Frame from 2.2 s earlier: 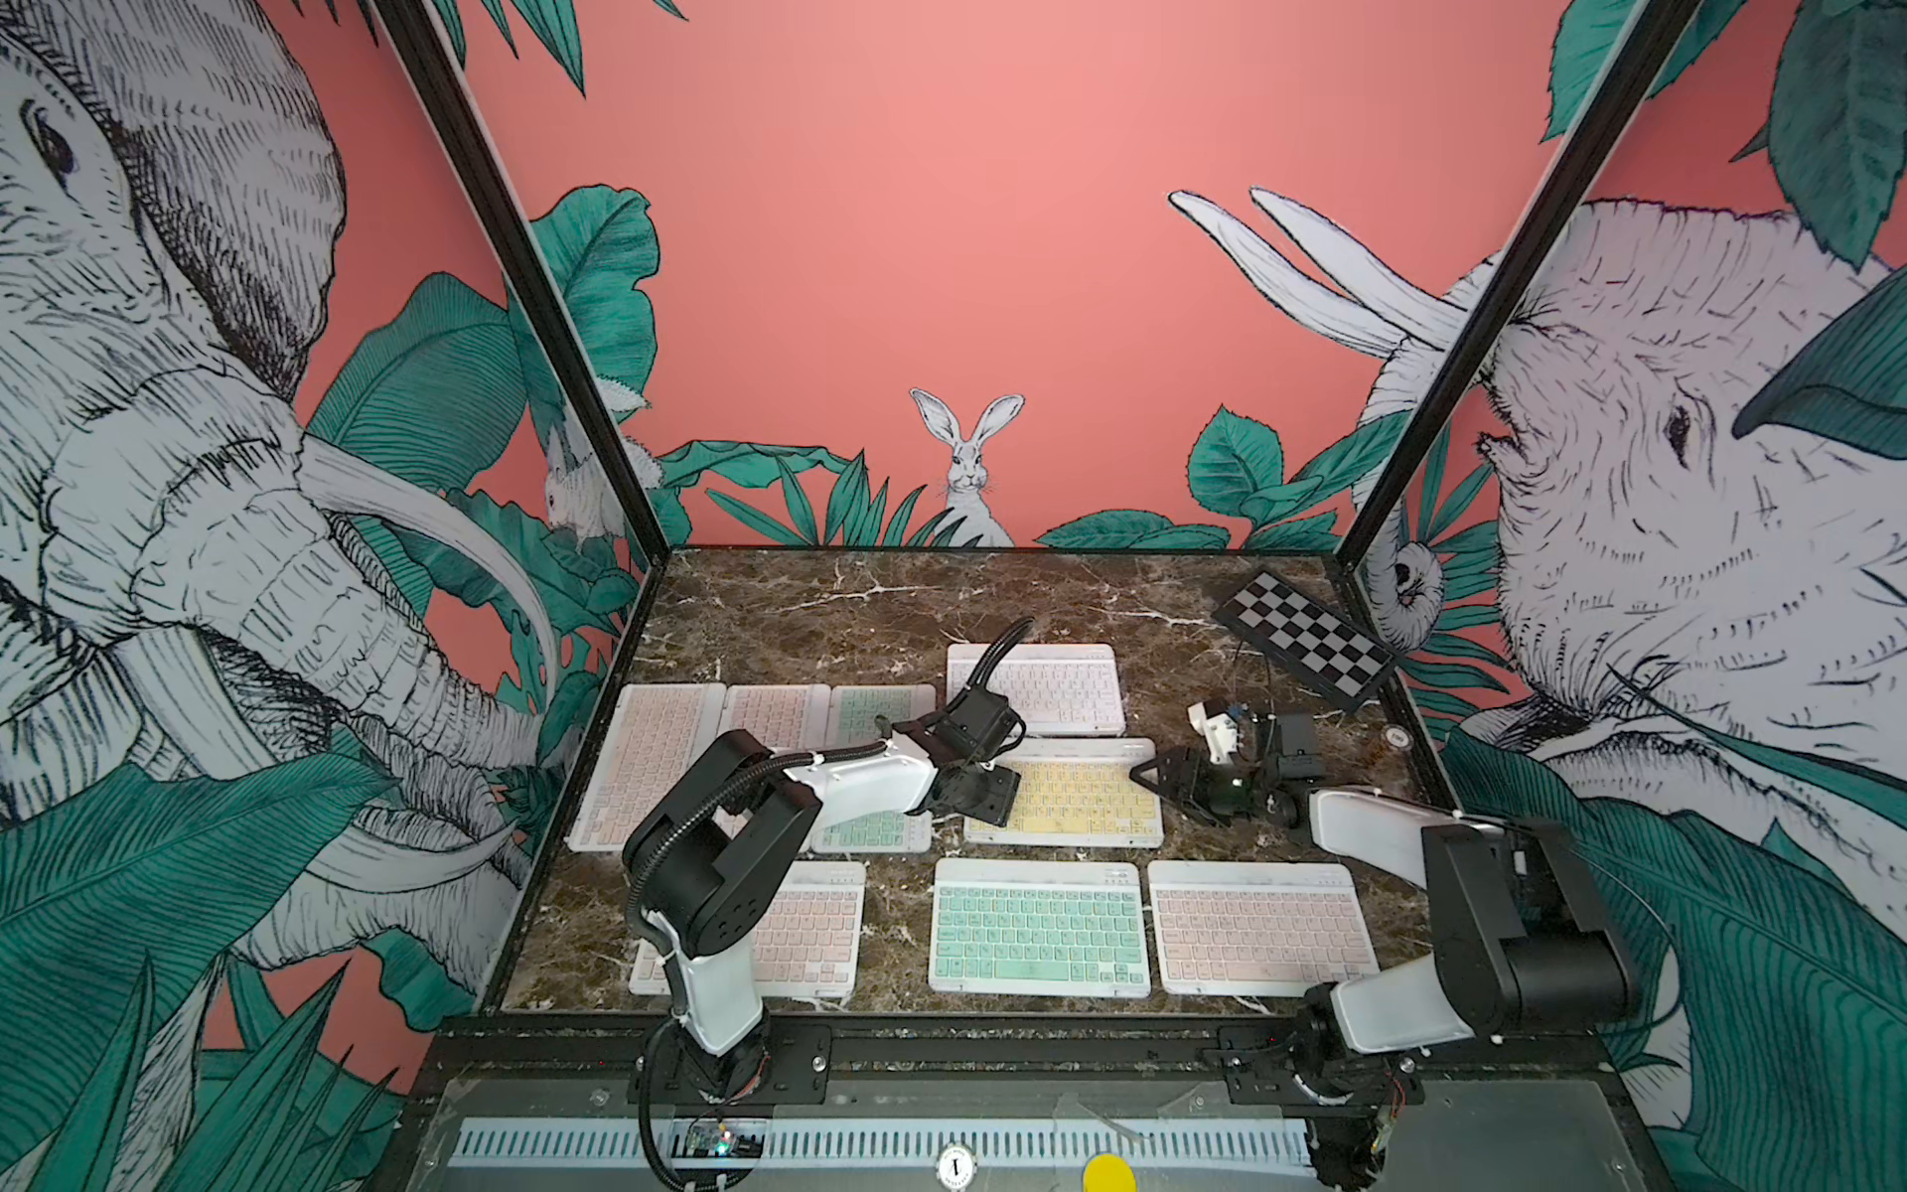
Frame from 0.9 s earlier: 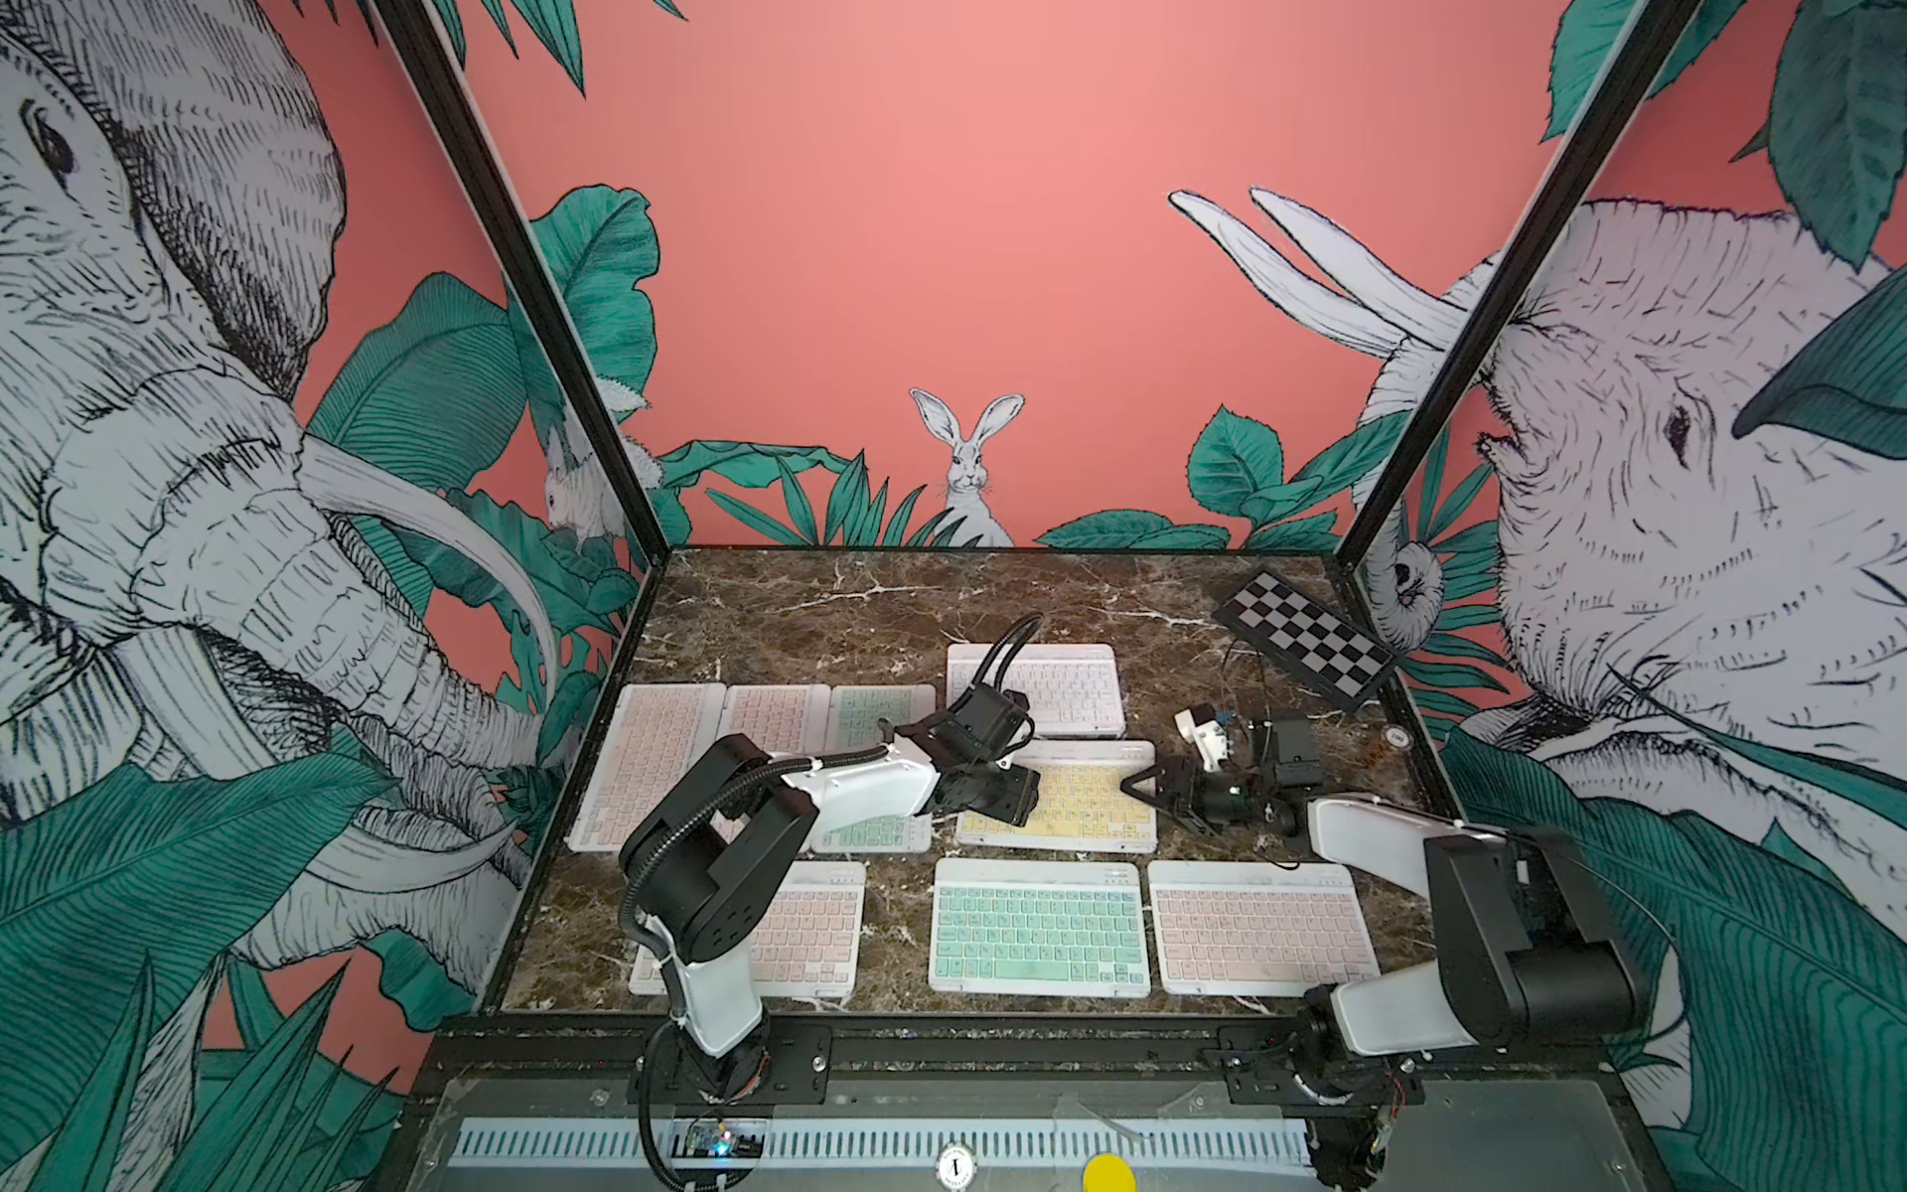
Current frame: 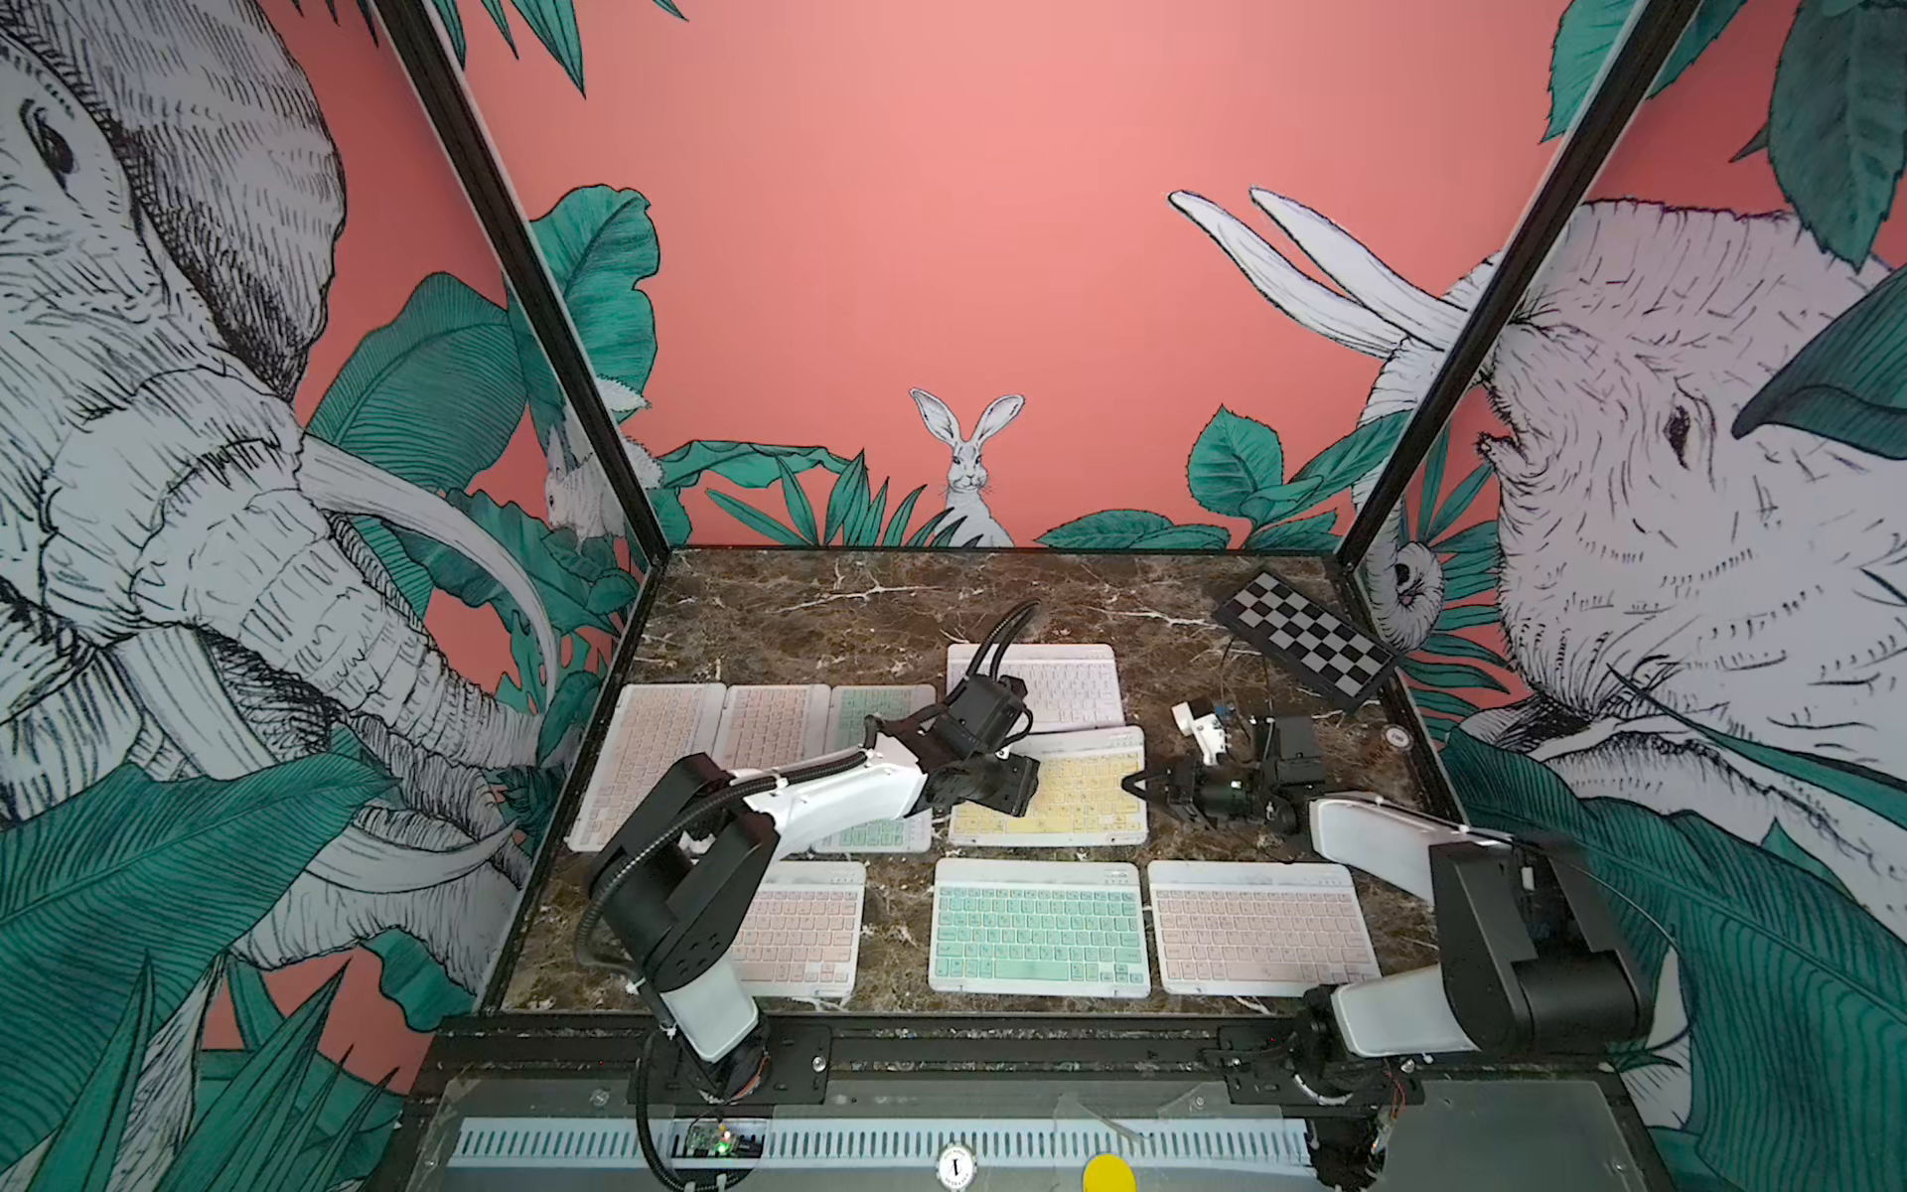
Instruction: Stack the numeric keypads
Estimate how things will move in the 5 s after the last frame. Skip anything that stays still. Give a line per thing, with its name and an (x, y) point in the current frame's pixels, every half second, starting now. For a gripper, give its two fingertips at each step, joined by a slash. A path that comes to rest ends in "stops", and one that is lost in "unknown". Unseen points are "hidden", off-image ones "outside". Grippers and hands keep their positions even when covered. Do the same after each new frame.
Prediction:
yellow keyboard: (1046, 787) (1046, 744) (1044, 690) (1041, 658) (1038, 660) (1037, 669) (1037, 673) stops
robot's left gripper: (994, 773)/(1035, 787) (956, 710)/(1002, 719) (923, 702)/(971, 708) (910, 667)/(958, 670) (909, 674)/(957, 678) (912, 677)/(959, 681) (916, 681)/(963, 685) stops
robot's right gripper: (1124, 786)/(1125, 787) (1124, 748)/(1124, 748) (1118, 675)/(1118, 676) (1112, 647)/(1113, 648) (1106, 652)/(1106, 653) (1105, 657)/(1106, 658) (1105, 667)/(1105, 668) (1105, 667)/(1107, 672) (1108, 668)/(1113, 678) (1114, 678)/(1123, 691) (1120, 673)/(1132, 685)

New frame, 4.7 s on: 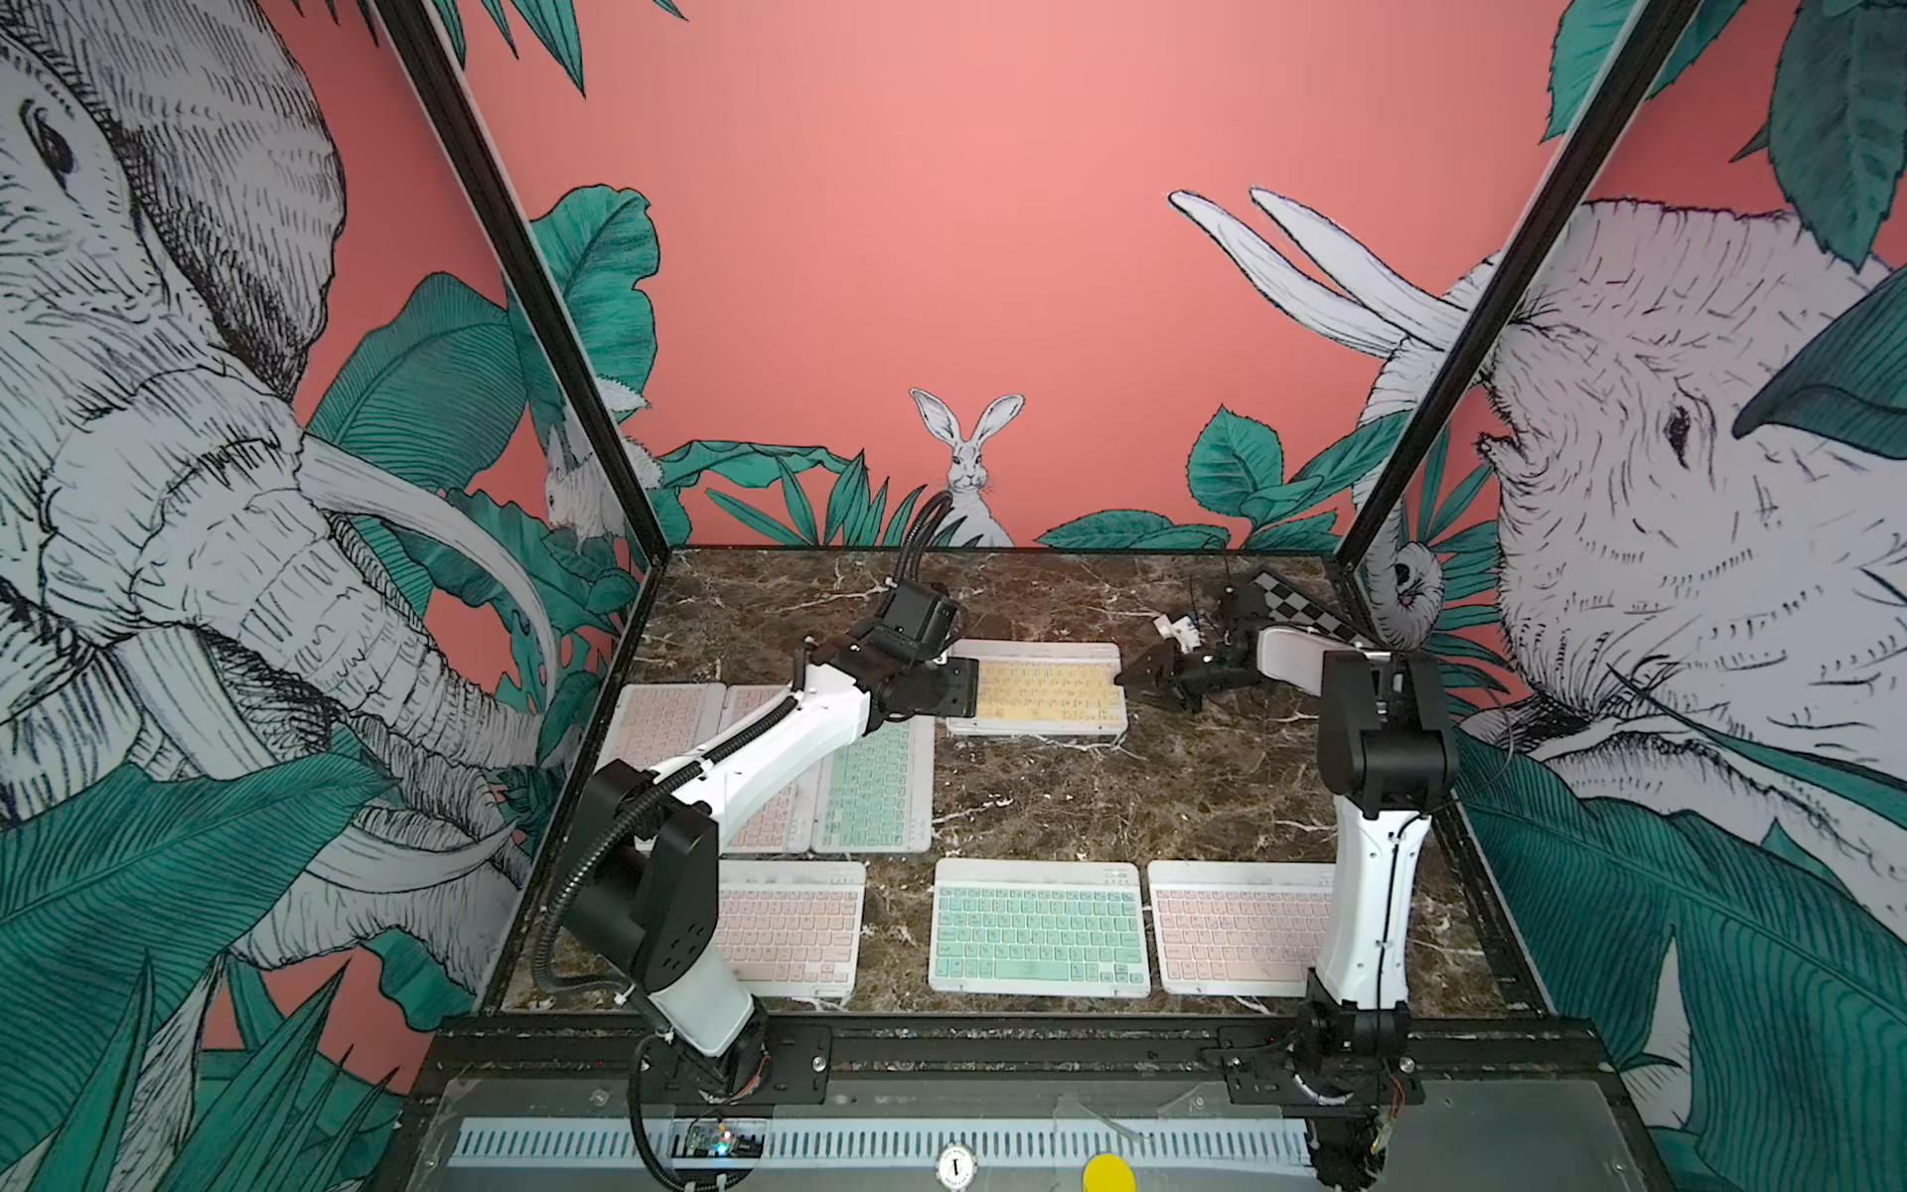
mint green keyboard: (1040, 927) (1040, 927) (1040, 927) (1040, 927) (1039, 927) (1037, 927) (1031, 915) (1034, 894) (1038, 868) (1043, 840) (1046, 819)
robot's left gripper: (929, 686)/(974, 688) (926, 700)/(972, 703) (931, 780)/(975, 789) (906, 857)/(952, 868) (915, 899)/(958, 911) (927, 900)/(970, 909) (931, 886)/(974, 893) (934, 868)/(978, 875) (940, 847)/(983, 850) (948, 820)/(990, 821) (949, 801)/(991, 802)
robot's right gripper: (1117, 680)/(1127, 693) (1127, 675)/(1144, 686) (1138, 761)/(1167, 764) (1120, 879)/(1151, 875) (1110, 914)/(1140, 912) (1096, 913)/(1125, 913) (1085, 898)/(1115, 899) (1088, 871)/(1117, 873) (1087, 846)/(1115, 847) (1088, 818)/(1117, 819) (1087, 798)/(1115, 798)

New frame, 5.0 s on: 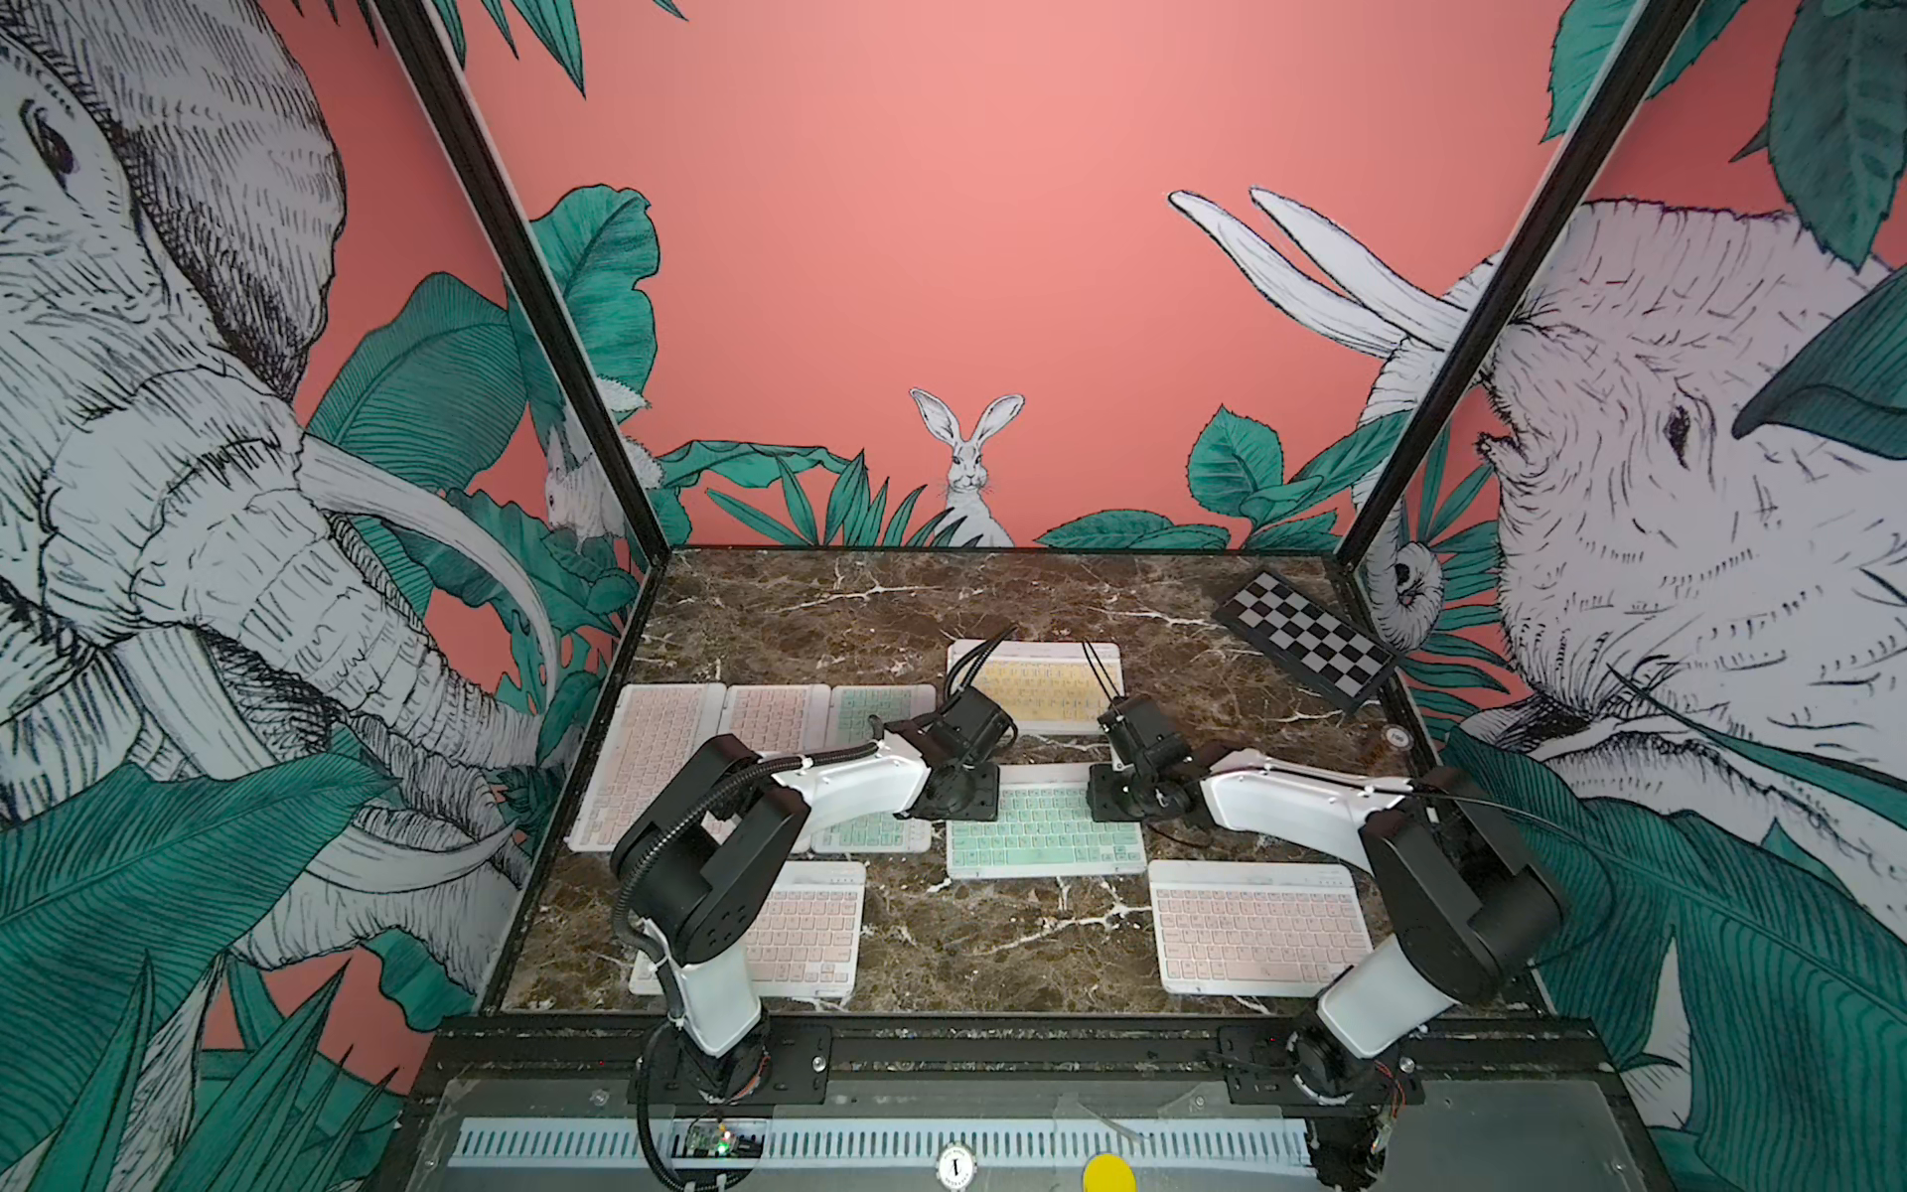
robot's right gripper: (1087, 798)/(1115, 798) (1088, 781)/(1121, 782) (1114, 795)/(1148, 796) (1119, 823)/(1154, 825) (1104, 814)/(1137, 818) (1100, 807)/(1132, 812) (1111, 805)/(1144, 808) (1100, 803)/(1130, 808) stops

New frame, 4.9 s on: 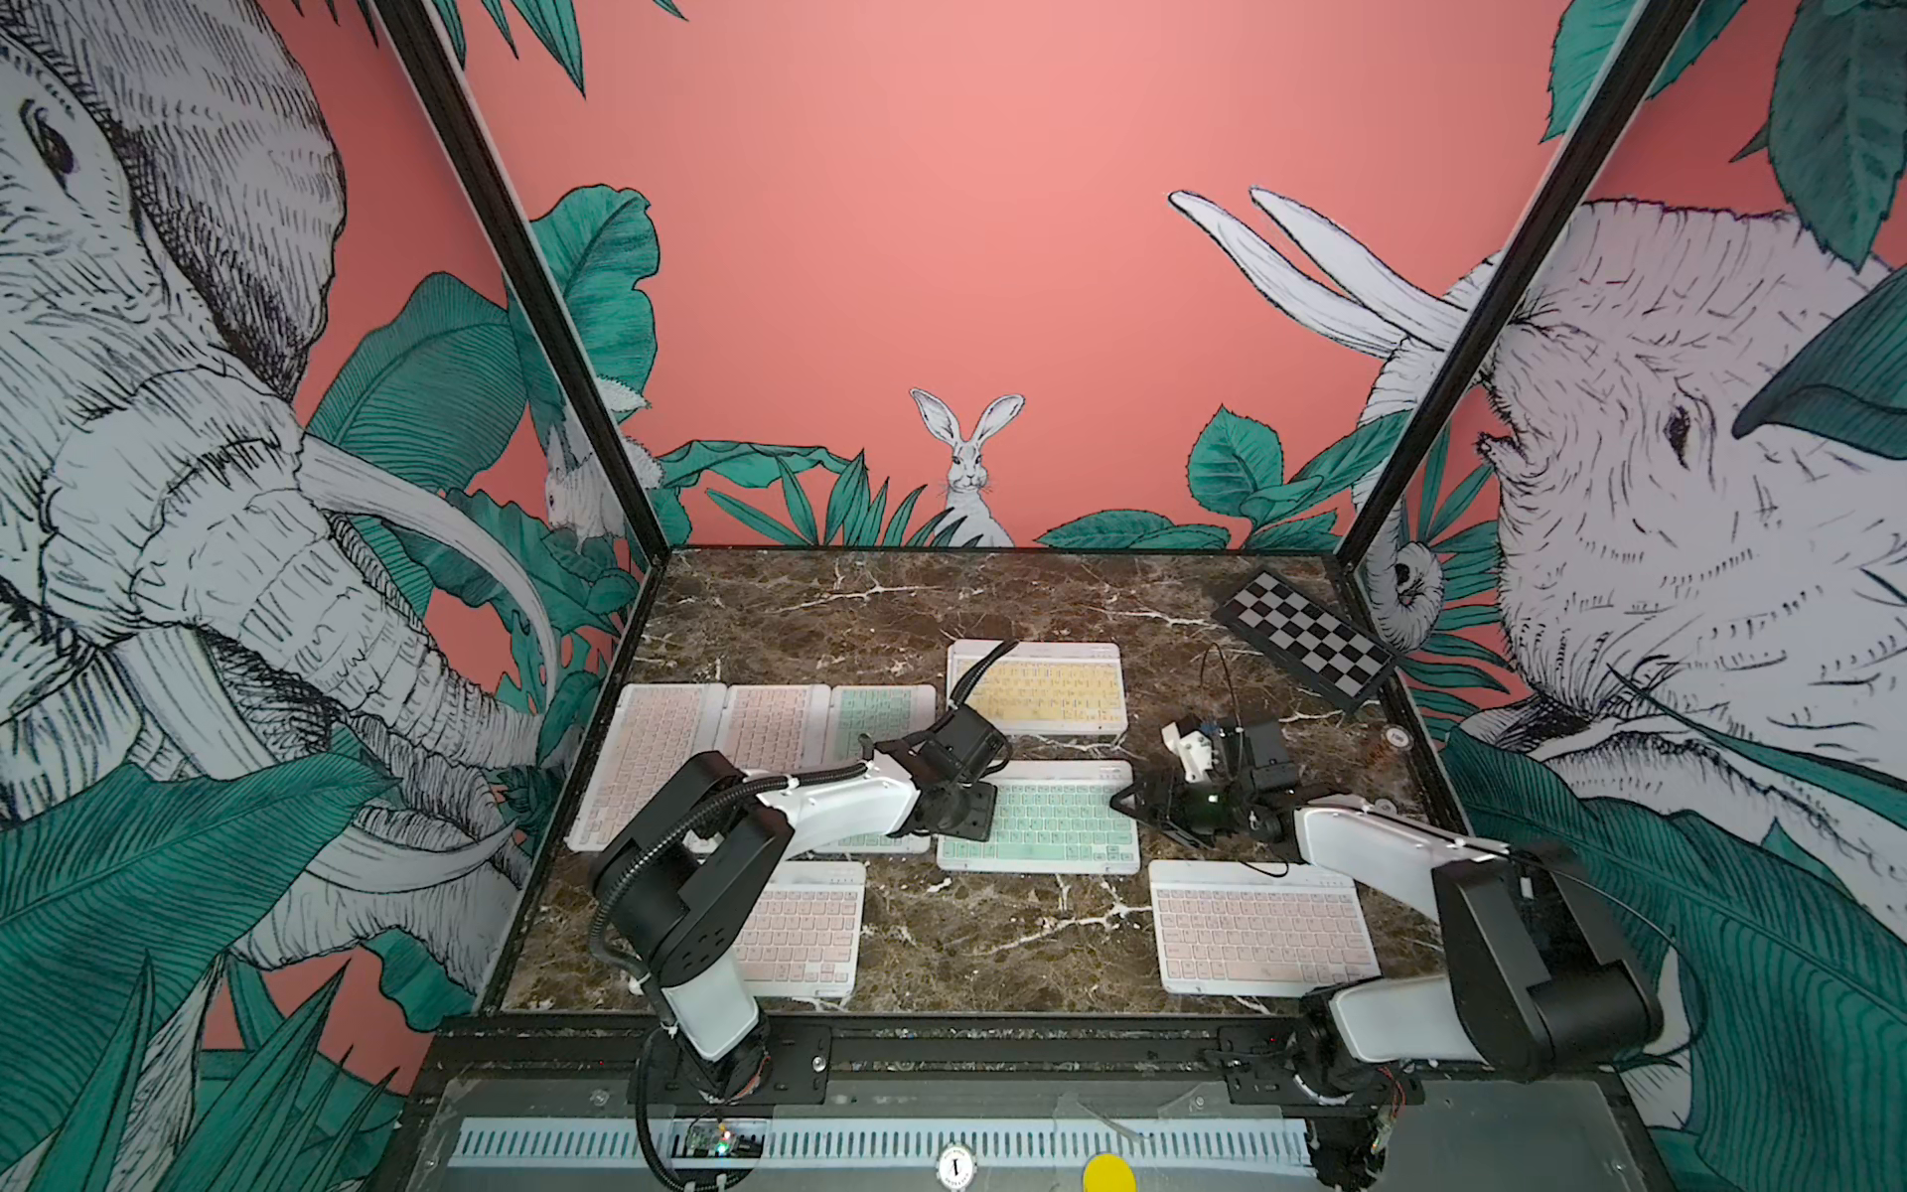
mint green keyboard: (1037, 817) (1040, 819) (1060, 819) (1073, 819) (1073, 811) (1063, 733) (1049, 677) stops
robot's left gripper: (946, 812)/(988, 819) (949, 810)/(990, 820) (958, 812)/(999, 823) (980, 824)/(1019, 835) (966, 810)/(1007, 819) (934, 724)/(983, 730) (919, 722)/(967, 727) stops
robot's right gripper: (1110, 803)/(1132, 817) (1112, 807)/(1133, 822) (1114, 805)/(1133, 820) (1112, 811)/(1126, 821) (1113, 807)/(1114, 808) (1108, 725)/(1109, 726) (1081, 670)/(1082, 671) stops

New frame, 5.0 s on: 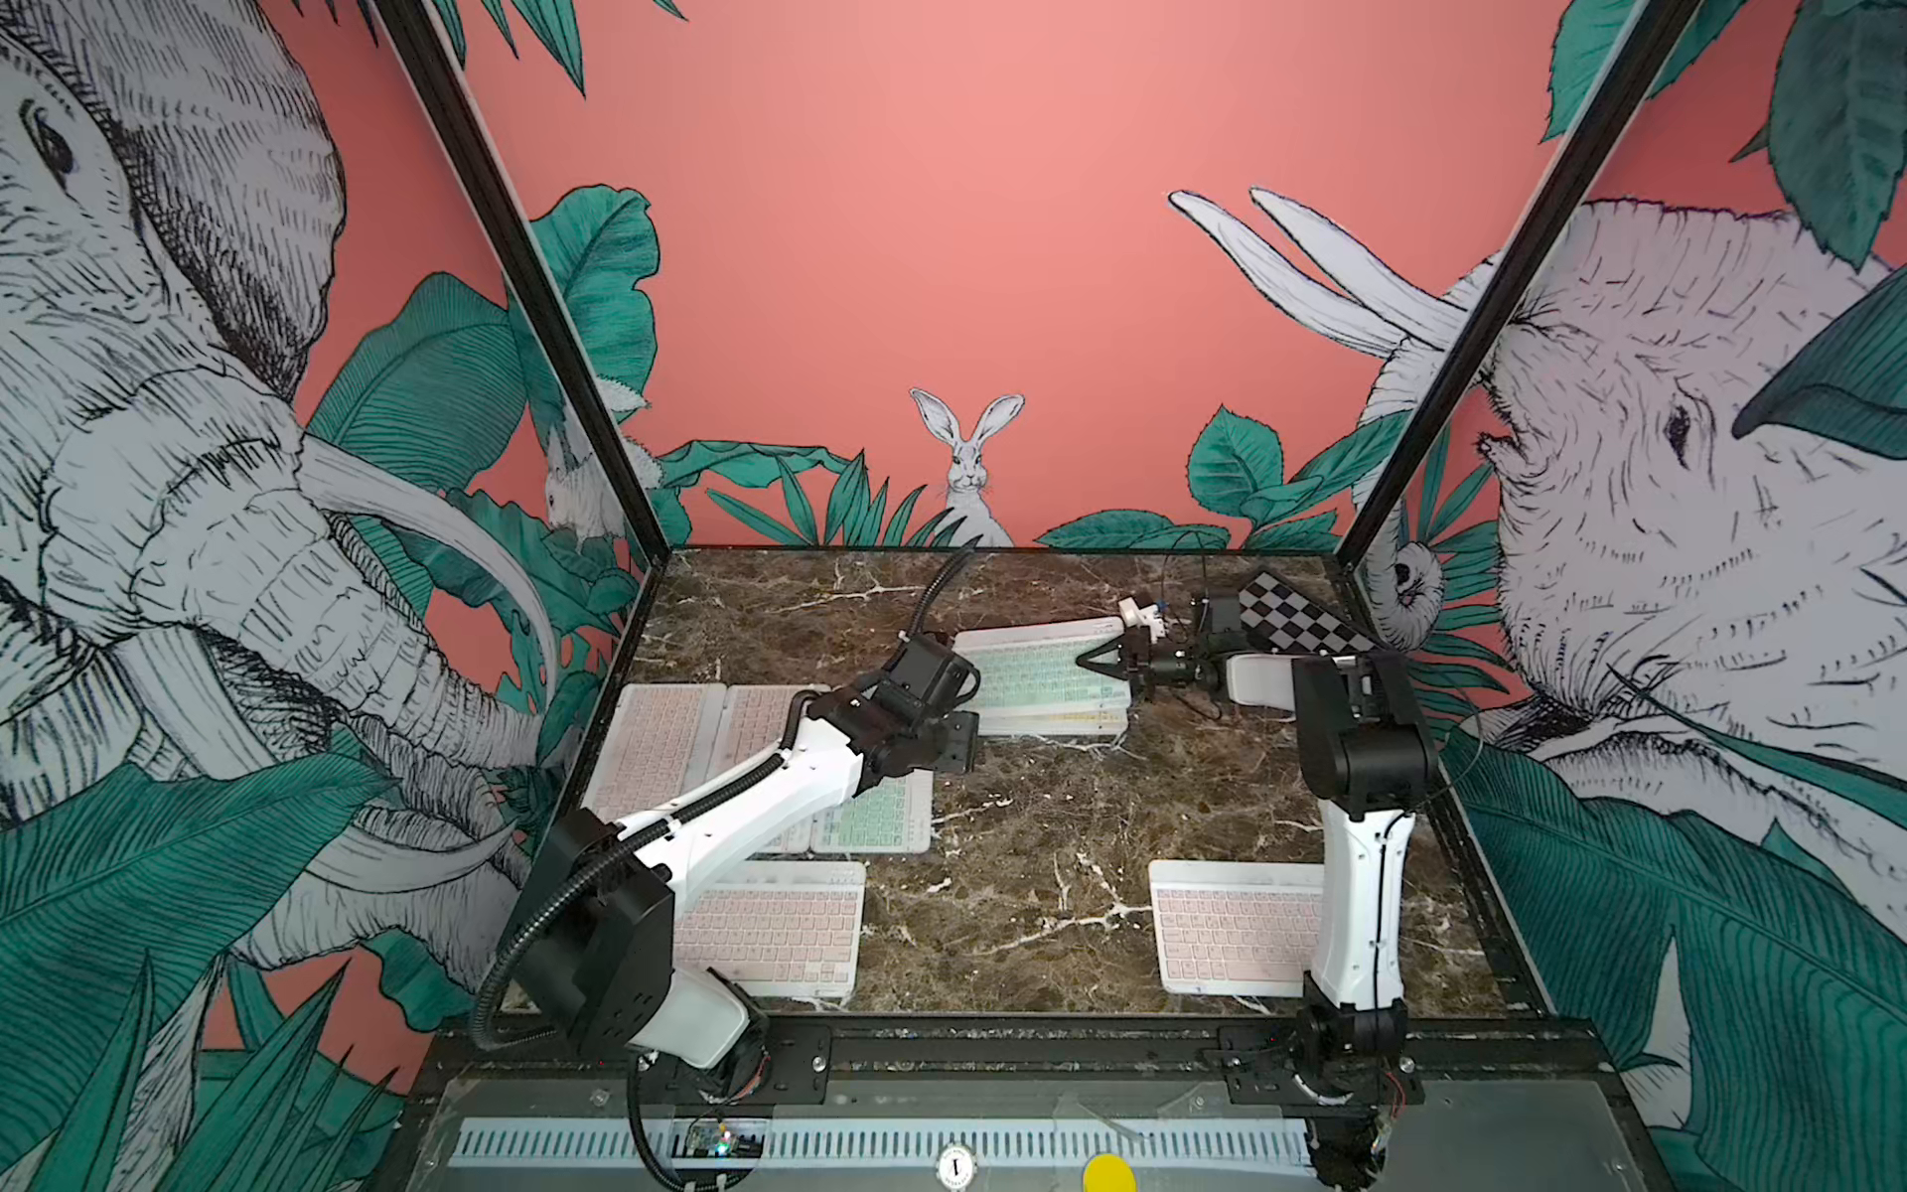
pink keyboard: (1260, 927) (1260, 927) (1260, 927) (1260, 927) (1260, 927) (1260, 927) (1260, 927) (1260, 927) (1252, 921) (1211, 894) (1186, 876)
robot's left gripper: (923, 735)/(970, 740) (925, 736)/(972, 741) (928, 736)/(974, 741) (929, 737)/(975, 743) (929, 744)/(974, 749) (929, 743)/(974, 749) (923, 743)/(969, 749) (945, 691)/(993, 687) (988, 645)/(1038, 633) (1002, 637)/(1051, 622) (958, 709)/(1007, 700)
robot's right gripper: (1078, 660)/(1080, 668) (1089, 658)/(1095, 670) (1095, 665)/(1105, 678) (1102, 667)/(1115, 679) (1110, 668)/(1125, 680) (1120, 663)/(1138, 673) (1149, 757)/(1178, 760) (1187, 874)/(1220, 879) (1168, 892)/(1200, 898) (1122, 839)/(1151, 845) (1088, 812)/(1117, 817)

